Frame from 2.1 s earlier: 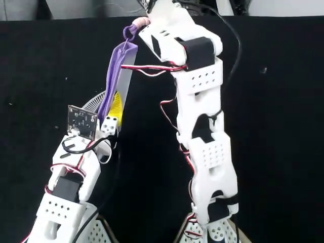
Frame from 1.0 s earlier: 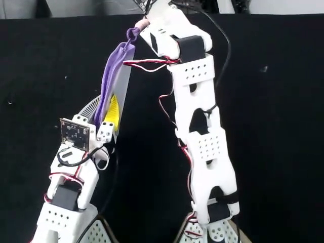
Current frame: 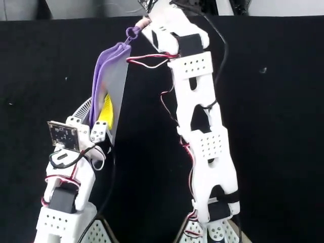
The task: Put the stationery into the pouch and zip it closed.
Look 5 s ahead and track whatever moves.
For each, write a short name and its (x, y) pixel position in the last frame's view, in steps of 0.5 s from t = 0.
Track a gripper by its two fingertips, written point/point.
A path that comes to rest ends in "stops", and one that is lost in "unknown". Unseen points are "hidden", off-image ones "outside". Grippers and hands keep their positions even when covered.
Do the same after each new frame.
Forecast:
purple mesh zipper pouch: (107, 99) (108, 102) (109, 104) (115, 109) (119, 112) (127, 113) (150, 111) stops
left gripper: (98, 94)/(108, 93) (97, 92)/(107, 92) (96, 91)/(107, 91) (99, 91)/(109, 91) (100, 91)/(111, 91) (96, 90)/(108, 91) (73, 91)/(101, 90) (67, 100)/(95, 98) (71, 116)/(88, 115) (74, 132)/(80, 132) (69, 145)/(73, 146)
right gripper: (147, 23)/(150, 19) (150, 23)/(153, 19) (150, 29)/(153, 25) (168, 46)/(171, 42) (180, 58)/(183, 54) (187, 65)/(191, 61) (202, 77)/(208, 74) (208, 77)/(220, 74) (233, 63)/(246, 60) (258, 48)/(271, 46) (273, 60)/(284, 57)

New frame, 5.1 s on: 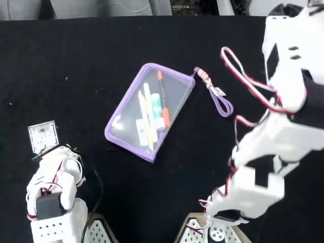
left gripper: (67, 147)/(72, 149) (68, 153)/(73, 154) (70, 154)/(75, 155) stops
right gripper: (276, 63)/(286, 61) (256, 96)/(266, 95) (239, 119)/(247, 118) (222, 142)/(228, 141) (215, 151)/(221, 150) (211, 157)/(217, 156) (216, 159)/(221, 158) (218, 160)/(224, 160) stops

